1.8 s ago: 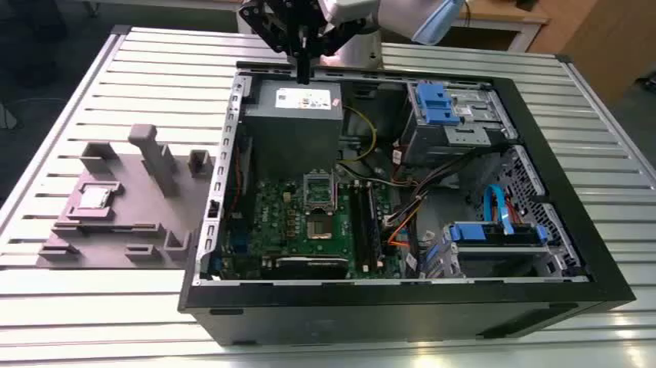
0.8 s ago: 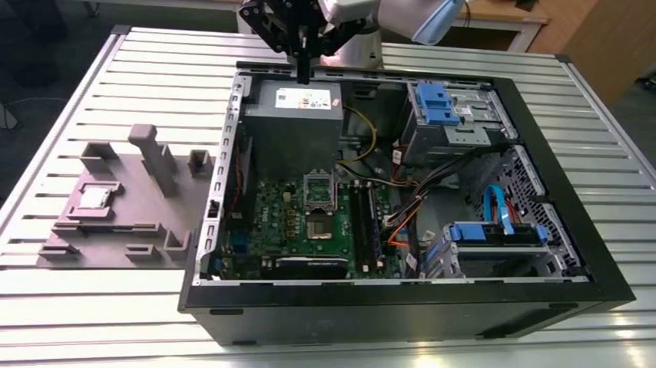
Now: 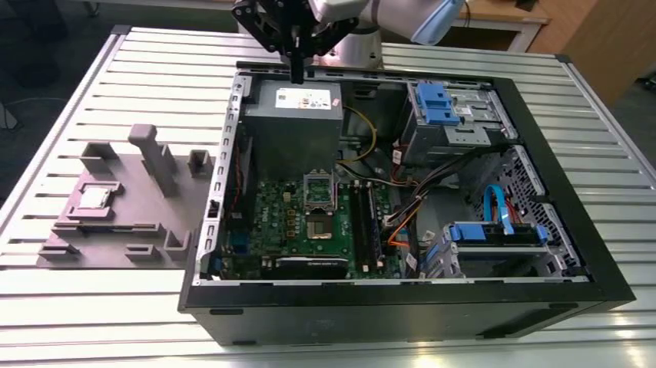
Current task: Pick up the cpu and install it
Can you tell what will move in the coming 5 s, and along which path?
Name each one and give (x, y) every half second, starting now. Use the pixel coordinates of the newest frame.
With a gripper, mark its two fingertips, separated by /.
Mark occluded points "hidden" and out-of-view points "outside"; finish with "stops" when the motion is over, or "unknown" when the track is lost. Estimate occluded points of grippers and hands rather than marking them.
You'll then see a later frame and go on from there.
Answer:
gripper: (299, 84)/(299, 84) (290, 83)/(290, 83) (283, 83)/(283, 83) (275, 83)/(275, 83) (273, 83)/(273, 83) (273, 83)/(273, 83) (268, 83)/(268, 83) (259, 83)/(258, 83) (247, 83)/(247, 83) (235, 83)/(235, 83) (227, 83)/(227, 83)

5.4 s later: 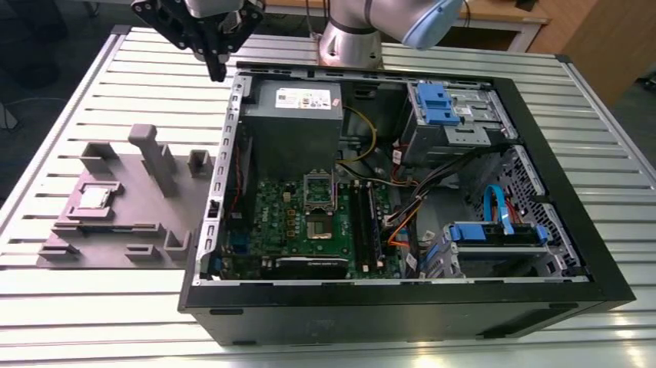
gripper: (220, 83)/(220, 83) (214, 83)/(214, 83) (207, 84)/(207, 84) (197, 85)/(197, 85) (188, 86)/(188, 86) (179, 86)/(179, 86) (170, 87)/(170, 87) (166, 87)/(165, 87) (164, 87)/(164, 87) (162, 88)/(161, 88) (156, 89)/(156, 89)

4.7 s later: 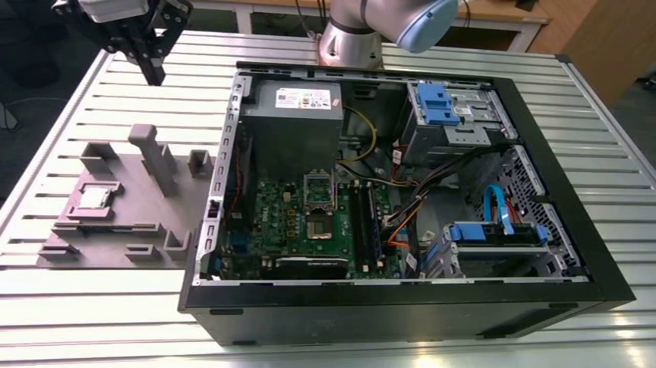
gripper: (159, 88)/(159, 88) (154, 90)/(154, 90) (148, 94)/(148, 94) (140, 100)/(140, 100) (130, 102)/(130, 102) (118, 104)/(118, 104) (107, 106)/(107, 106) (98, 109)/(97, 109) (92, 113)/(92, 113) (88, 116)/(88, 116) (88, 117)/(87, 117)

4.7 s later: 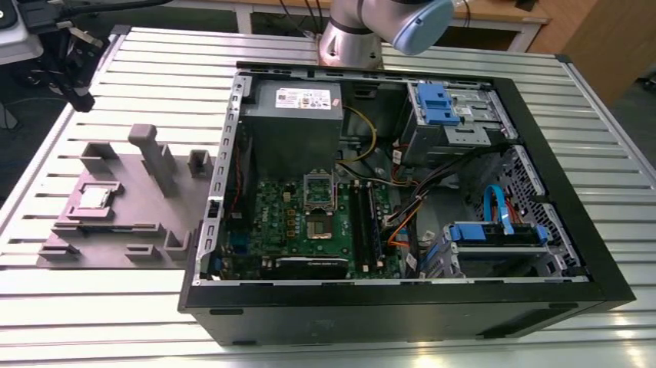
gripper: (88, 117)/(88, 117) (88, 117)/(87, 117) (89, 119)/(89, 119) (90, 123)/(90, 123) (91, 131)/(90, 131) (91, 138)/(90, 137) (91, 142)/(91, 142) (91, 142)/(91, 142) (88, 145)/(88, 145) (85, 153)/(85, 153) (83, 158)/(83, 158)

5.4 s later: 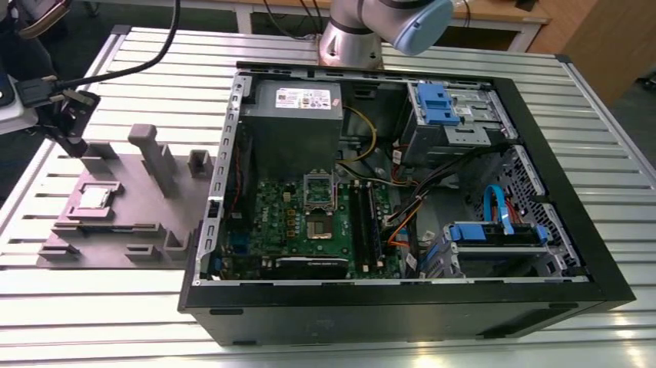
gripper: (82, 162)/(82, 162) (81, 167)/(81, 167) (79, 171)/(79, 171) (79, 175)/(79, 175) (79, 179)/(79, 179) (79, 183)/(79, 183) (81, 188)/(80, 188) (82, 190)/(82, 190) stops

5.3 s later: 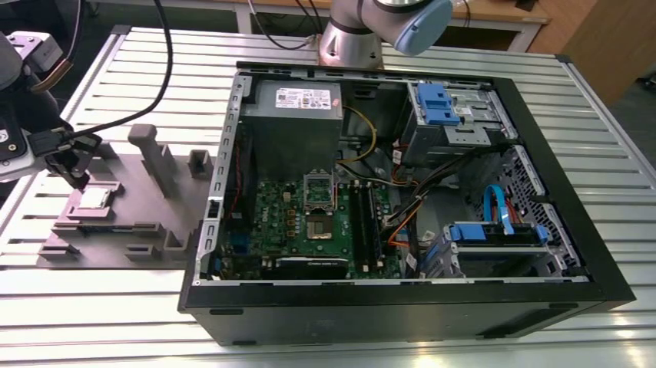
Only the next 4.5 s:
gripper: (85, 193)/(85, 193) (87, 196)/(87, 196) (87, 198)/(87, 198) (88, 198)/(87, 198) (89, 198)/(88, 198) (91, 199)/(91, 199) (92, 200)/(92, 200) (93, 201)/(93, 201) (93, 201)/(93, 201) (98, 201)/(87, 201)

